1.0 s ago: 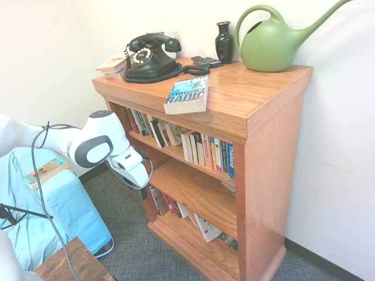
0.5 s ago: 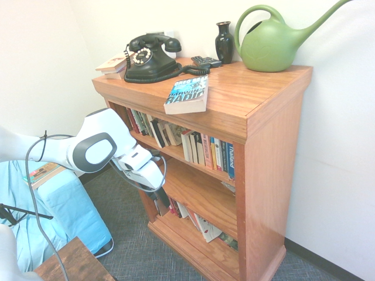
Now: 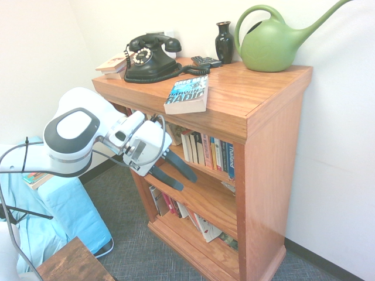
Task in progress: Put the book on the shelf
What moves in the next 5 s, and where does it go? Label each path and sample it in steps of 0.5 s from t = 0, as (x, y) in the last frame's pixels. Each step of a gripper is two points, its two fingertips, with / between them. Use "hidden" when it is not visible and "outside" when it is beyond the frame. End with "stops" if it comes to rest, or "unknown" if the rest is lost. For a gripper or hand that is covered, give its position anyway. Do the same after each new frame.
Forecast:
blue Darwin's Radio paperback book: (187, 95) (187, 95) (190, 95) (190, 95) (190, 95) (190, 95) (172, 92) (155, 89) (122, 122) (118, 151) (137, 152)
gripper: (190, 184)/(178, 191) (181, 90)/(178, 116) (194, 94)/(192, 121) (200, 90)/(197, 117) (203, 86)/(201, 114) (203, 92)/(201, 112) (201, 97)/(200, 108) (182, 98)/(181, 104) (116, 150)/(114, 151) (110, 179)/(108, 178) (136, 177)/(133, 176)

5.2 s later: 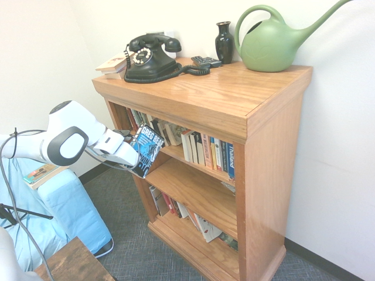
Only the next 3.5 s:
blue Darwin's Radio paperback book: (144, 150) (155, 143) (161, 140) (163, 139) (166, 141) (167, 141) (167, 139) (168, 138)
gripper: (142, 173)/(139, 172) (153, 164)/(150, 163) (158, 156)/(155, 155) (160, 155)/(157, 154) (165, 161)/(162, 160) (165, 154)/(162, 153) stops

